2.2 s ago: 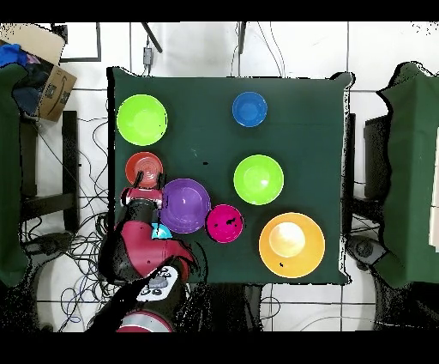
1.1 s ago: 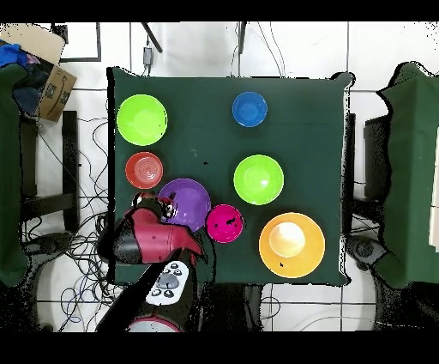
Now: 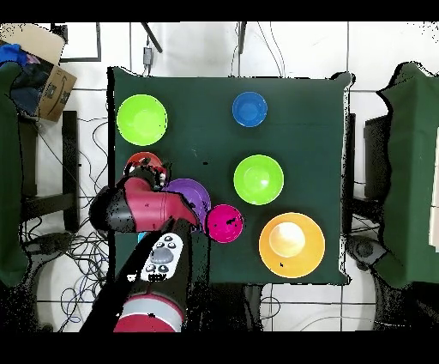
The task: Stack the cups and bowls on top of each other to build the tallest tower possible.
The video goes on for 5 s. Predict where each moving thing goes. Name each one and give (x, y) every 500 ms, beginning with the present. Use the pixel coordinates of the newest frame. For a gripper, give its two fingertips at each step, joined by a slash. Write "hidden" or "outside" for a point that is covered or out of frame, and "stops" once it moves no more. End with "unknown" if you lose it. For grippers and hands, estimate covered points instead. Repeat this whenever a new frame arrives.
gripper: (151, 156)/(165, 159) (161, 157)/(174, 159) (168, 165)/(180, 167) (163, 168)/(176, 169) (158, 166)/(171, 167) (156, 164)/(169, 165) (155, 162)/(168, 162) (160, 164)/(173, 164) (159, 167)/(172, 167) (155, 167)/(167, 167) (155, 166)/(167, 166)

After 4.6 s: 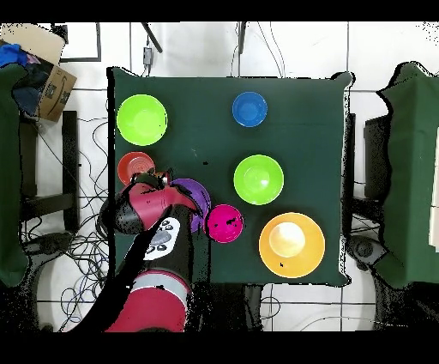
red bowl: (136, 170) (136, 170) (136, 170) (136, 170) (140, 169) (146, 171) (147, 167) (147, 164) (144, 163) (143, 164) (139, 167)
gripper: (155, 166)/(167, 166) (154, 167)/(167, 166) (153, 168)/(166, 168) (152, 170)/(165, 170) (155, 175)/(167, 175) (153, 177)/(165, 177) (151, 177)/(163, 176) (148, 173)/(161, 172) (145, 172)/(158, 172) (151, 173)/(162, 172) (156, 168)/(156, 168)

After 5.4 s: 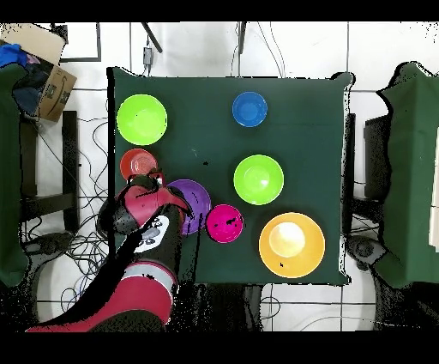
red bowl: (139, 166) (138, 161) (134, 161) (133, 168) (131, 172) (134, 167) (143, 163) (153, 162) (163, 173) (175, 187) (195, 193)
gripper: (156, 166)/(156, 166) (151, 156)/(151, 156) (148, 154)/(148, 154) (148, 164)/(148, 164) (149, 167)/(149, 167) (153, 165)/(153, 165) (165, 161)/(165, 161) (177, 159)/(177, 159) (185, 167)/(185, 167) (201, 186)/(201, 186) (220, 192)/(220, 192)

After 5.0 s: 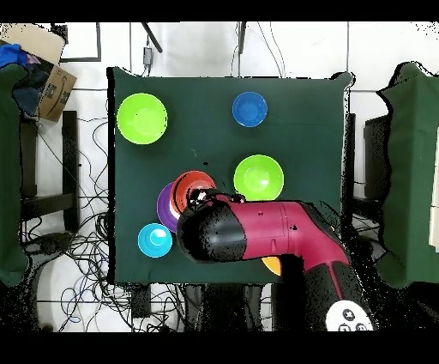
red bowl: (195, 193) (204, 198) (211, 203) (216, 206) (214, 207) (213, 207) (216, 209) (217, 213) (217, 220) (220, 221) (222, 221)
gripper: (220, 192)/(220, 192) (228, 196)/(228, 196) (234, 202)/(234, 202) (240, 203)/(240, 203) (236, 203)/(236, 203) (232, 201)/(232, 201) (238, 202)/(238, 202) (236, 208)/(236, 208) (236, 213)/(236, 213) (240, 214)/(240, 214) (242, 213)/(242, 213)

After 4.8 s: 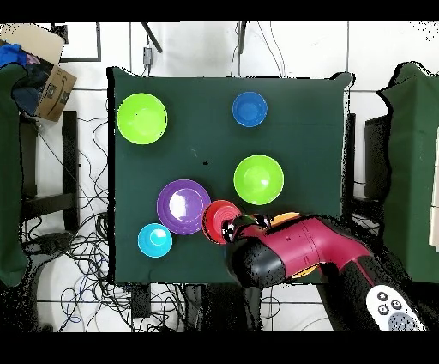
red bowl: (223, 222) (220, 220) (214, 223) (215, 225) (217, 227) (217, 227) (214, 232) (212, 229) (212, 229) (215, 229) (218, 229)
magenta bowl: (225, 223) (225, 223) (224, 223) (224, 223) (224, 223) (224, 223) (217, 227) stops
gripper: (242, 214)/(242, 214) (237, 213)/(237, 213) (233, 215)/(233, 215) (235, 220)/(235, 220) (236, 221)/(236, 221) (235, 223)/(235, 223) (233, 226)/(233, 226) (231, 223)/(231, 223) (232, 223)/(232, 223) (233, 223)/(233, 223) (237, 223)/(237, 223)

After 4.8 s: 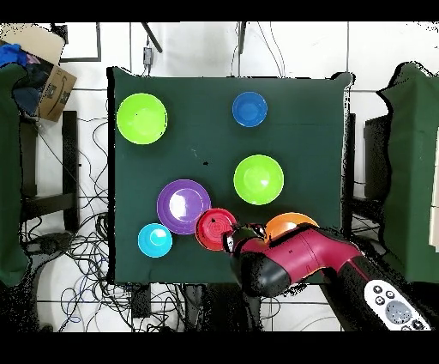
red bowl: (217, 229) (219, 227) (219, 227) (220, 227) (220, 227) (221, 227) (221, 227) (220, 226) (217, 224) (213, 223) (209, 223)
gripper: (236, 223)/(236, 223) (238, 222)/(238, 222) (238, 222)/(238, 222) (238, 222)/(238, 222) (239, 221)/(239, 221) (240, 220)/(240, 220) (238, 217)/(238, 217) (236, 215)/(236, 215) (234, 213)/(234, 213) (230, 213)/(230, 213) (226, 213)/(226, 213)

